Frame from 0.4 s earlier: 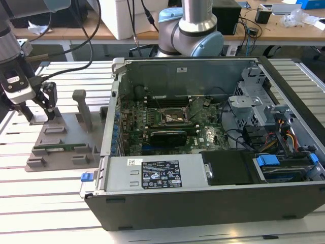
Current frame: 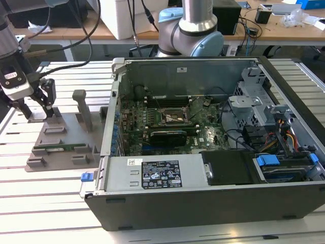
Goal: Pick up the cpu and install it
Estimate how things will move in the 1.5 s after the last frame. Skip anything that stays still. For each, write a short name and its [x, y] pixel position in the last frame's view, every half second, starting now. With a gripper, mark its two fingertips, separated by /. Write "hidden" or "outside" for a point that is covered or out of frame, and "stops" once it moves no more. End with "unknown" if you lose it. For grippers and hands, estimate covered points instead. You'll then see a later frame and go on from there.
square silver CPU chip: [38, 116] [36, 114] [35, 112] [33, 110]
gripper: [49, 115]/[31, 117] [48, 113]/[29, 114] [47, 111]/[28, 113] [46, 109]/[27, 110]

